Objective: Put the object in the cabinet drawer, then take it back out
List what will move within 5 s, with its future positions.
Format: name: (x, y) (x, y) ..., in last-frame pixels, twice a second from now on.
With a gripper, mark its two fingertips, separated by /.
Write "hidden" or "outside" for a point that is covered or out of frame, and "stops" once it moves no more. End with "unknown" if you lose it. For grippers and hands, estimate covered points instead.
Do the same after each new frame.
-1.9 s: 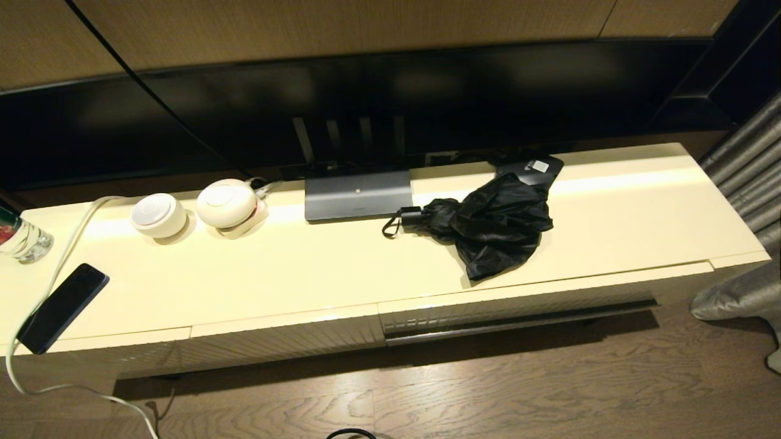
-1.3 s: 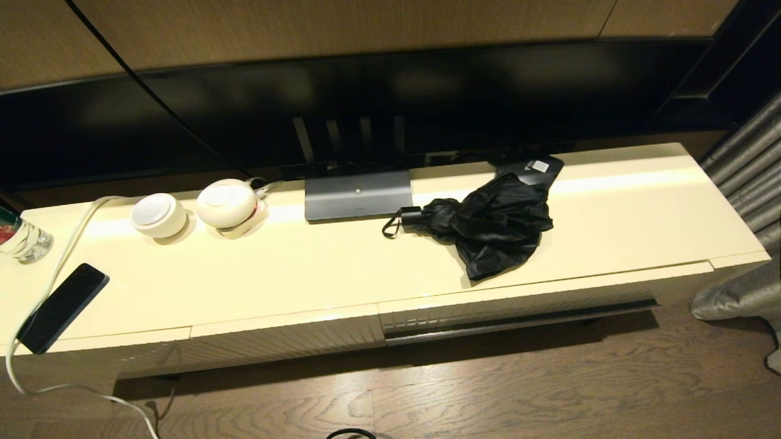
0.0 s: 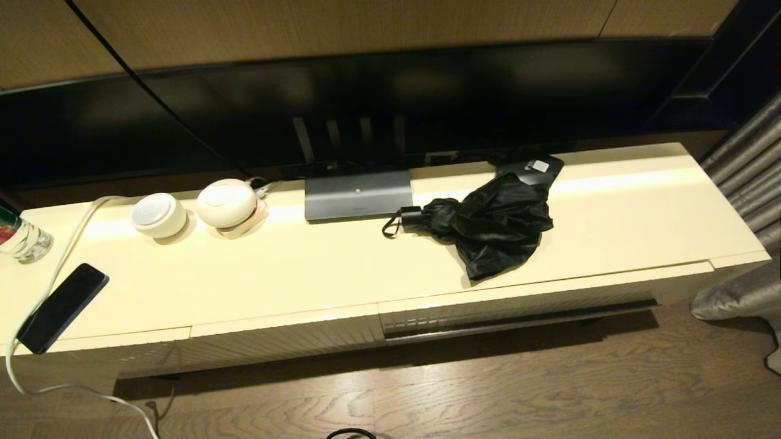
robot's right gripper: outside (769, 344)/(770, 342) (713, 364)/(713, 362) (628, 343)/(628, 342) (578, 352)/(578, 351) (562, 352)/(562, 351) (548, 360)/(548, 359) (542, 373)/(542, 371) (544, 389)/(541, 367) (551, 402)/(543, 356) (542, 395)/(533, 343)

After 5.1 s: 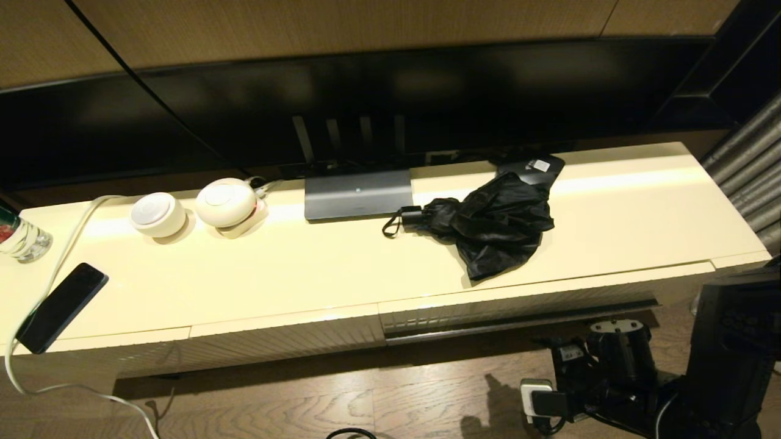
cream cabinet drawer: (526, 276) (526, 276) (526, 276) (526, 276) (528, 281) (531, 287) (535, 297) (545, 323) (542, 315) (539, 309) (539, 309)
robot's right gripper: (540, 394)/(533, 341) (535, 390)/(528, 337) (525, 378)/(520, 326) (518, 368)/(515, 318) (518, 368)/(515, 318) (523, 381)/(518, 330) (531, 412)/(523, 355) outside/(531, 382) (544, 432)/(534, 369) (553, 424)/(543, 359) (575, 428)/(565, 369)

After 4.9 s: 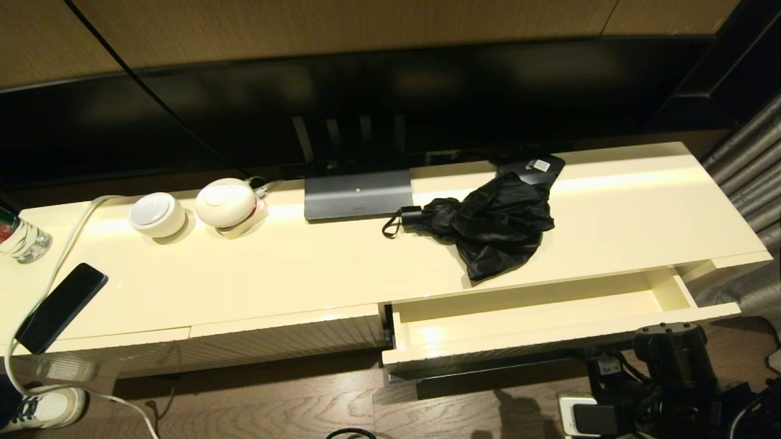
cream cabinet drawer: (539, 309) (539, 309) (539, 309) (539, 309) (539, 309) (539, 309) (539, 309) (544, 320) (549, 330) (554, 341) (559, 351)
robot's right gripper: (569, 429)/(558, 360) (592, 424)/(587, 392) (595, 399)/(596, 398) (598, 380)/(599, 379) (569, 331)/(570, 330) (562, 313)/(562, 313) (562, 313)/(563, 313) (562, 332)/(563, 332) (570, 355)/(571, 355) (578, 376)/(579, 376) (586, 401)/(587, 401)

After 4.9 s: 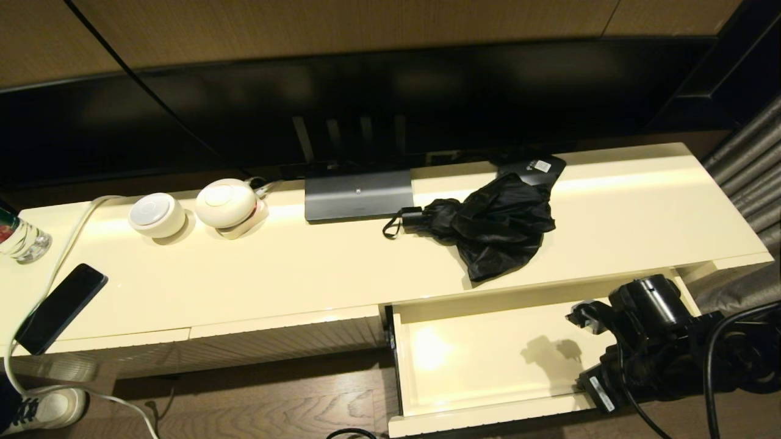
robot's right gripper: (585, 398)/(586, 398) (591, 414)/(592, 413) (586, 388)/(587, 387) (592, 366)/(593, 366) (617, 291)/(618, 290) (597, 227)/(598, 226) (528, 203)/(529, 200) (508, 224)/(514, 186) (509, 237)/(508, 183) (515, 243)/(510, 184) (516, 250)/(508, 190)

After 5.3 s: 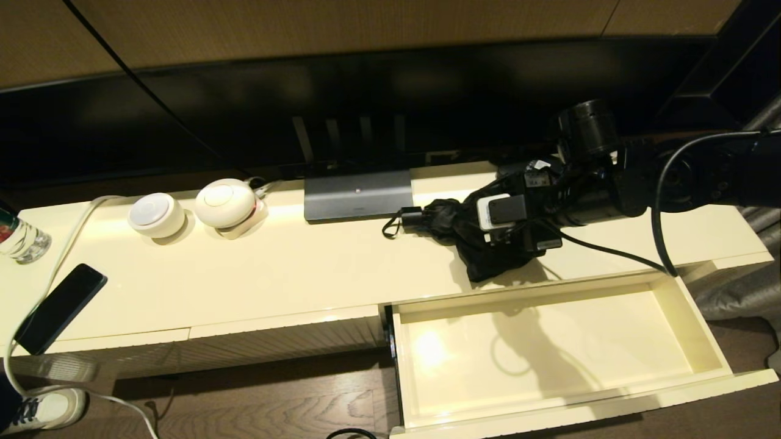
black folding umbrella: (483, 226) (481, 221) (479, 217) (477, 214) (476, 212) (475, 210) (482, 213) (514, 243) (539, 282) (564, 321) (570, 340)
robot's right gripper: (506, 249)/(498, 191) (490, 237)/(487, 182) (482, 226)/(485, 173) (477, 218)/(481, 176) (478, 213)/(480, 188) (481, 209)/(483, 184) (492, 207)/(494, 181) (536, 239)/(536, 210) (600, 303)/(602, 272) (609, 349)/(609, 317) (586, 340)/(584, 311)

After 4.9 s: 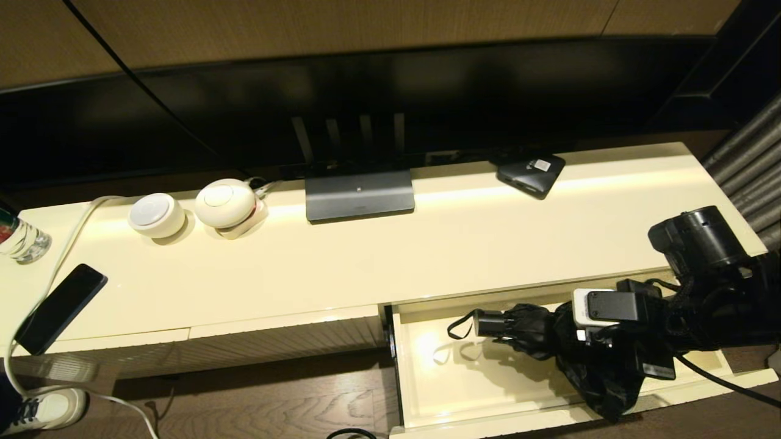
black folding umbrella: (575, 345) (556, 326) (547, 321) (548, 323) (549, 325) stops
robot's right gripper: (592, 347)/(590, 318) (573, 322)/(569, 295) (562, 309)/(558, 284) (560, 304)/(556, 280) (559, 305)/(554, 271) (567, 298)/(562, 259) (596, 296)/(589, 238) (629, 304)/(623, 257) (675, 354)/(675, 352) outside outside

